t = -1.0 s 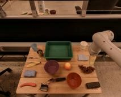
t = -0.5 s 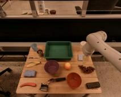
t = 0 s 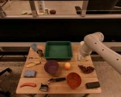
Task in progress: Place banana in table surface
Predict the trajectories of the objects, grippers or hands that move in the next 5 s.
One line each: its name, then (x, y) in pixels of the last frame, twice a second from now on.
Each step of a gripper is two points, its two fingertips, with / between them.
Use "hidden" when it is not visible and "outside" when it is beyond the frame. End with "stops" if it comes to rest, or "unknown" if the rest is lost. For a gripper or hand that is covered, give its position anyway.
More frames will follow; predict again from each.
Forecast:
robot's right gripper: (81, 62)/(78, 50) (74, 63)/(70, 51) (69, 63)/(65, 51) (65, 63)/(61, 51) (60, 66)/(54, 55) (46, 69)/(39, 58) (34, 68)/(27, 58) (32, 67)/(27, 56) (31, 68)/(27, 57) (29, 67)/(27, 57) (31, 67)/(28, 57)

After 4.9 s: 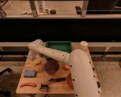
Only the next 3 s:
yellow banana: (33, 64) (33, 64) (34, 64) (34, 63) (34, 62) (33, 61) (32, 60)
robot's right gripper: (31, 67)/(28, 57) (32, 66)/(28, 56) (34, 67)/(31, 58) (33, 65)/(32, 61) (32, 61)/(31, 60) (31, 60)/(31, 59) (31, 64)/(29, 57)

